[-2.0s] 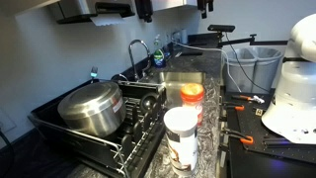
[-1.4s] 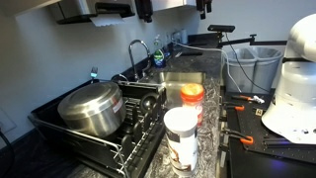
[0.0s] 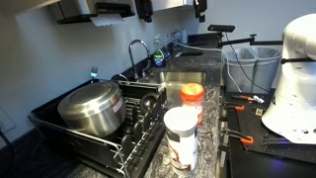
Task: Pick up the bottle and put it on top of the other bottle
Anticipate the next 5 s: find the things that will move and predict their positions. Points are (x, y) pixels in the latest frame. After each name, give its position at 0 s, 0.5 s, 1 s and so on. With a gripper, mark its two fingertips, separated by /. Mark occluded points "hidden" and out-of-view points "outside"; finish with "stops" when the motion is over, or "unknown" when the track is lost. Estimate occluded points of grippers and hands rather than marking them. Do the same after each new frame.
gripper: (198, 18)/(202, 22) (199, 24)/(205, 28) (205, 30)/(217, 32) (210, 35)/(230, 34) (210, 36)/(230, 35) (215, 51)/(237, 52) (211, 66)/(229, 73) (205, 75)/(220, 86) (197, 80)/(210, 93) (194, 84)/(206, 97) (192, 87)/(203, 101)

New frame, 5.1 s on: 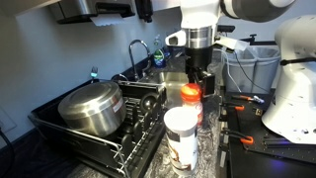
coffee creamer bottle with orange lid: (192, 106) (192, 106) (191, 105) (191, 106) (191, 106) (192, 102) (201, 84) (198, 66) (193, 57) (190, 56) (187, 59)
gripper: (192, 87)/(203, 101) (189, 86)/(200, 100) (187, 86)/(197, 99) (185, 86)/(195, 100) (185, 91)/(195, 102) (184, 86)/(196, 97) (193, 64)/(210, 72) (189, 43)/(209, 50) (183, 30)/(207, 36) (179, 29)/(207, 35) (179, 30)/(207, 36)

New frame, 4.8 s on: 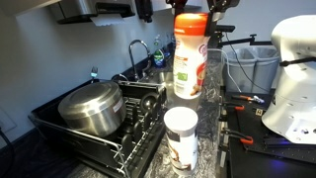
coffee creamer bottle with orange lid: (190, 57) (184, 63) (178, 69) (182, 78) (184, 83) (190, 83) (186, 77) (183, 76) (182, 77) (181, 79) (180, 79)
gripper: (179, 29)/(207, 35) (176, 32)/(204, 40) (167, 39)/(196, 49) (168, 44)/(202, 54) (169, 51)/(203, 61) (174, 52)/(210, 62) (172, 47)/(206, 58) (170, 46)/(202, 57) (169, 49)/(201, 59) (168, 50)/(199, 61) (166, 49)/(197, 60)

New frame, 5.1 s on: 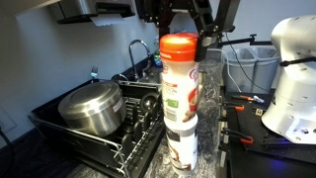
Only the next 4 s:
gripper: (165, 49)/(197, 60) (163, 46)/(201, 58) (160, 40)/(199, 51) (155, 22)/(193, 31) (165, 1)/(199, 6) (180, 10)/(199, 15) (197, 32)/(209, 39) (207, 50)/(212, 60) (210, 55)/(209, 66)

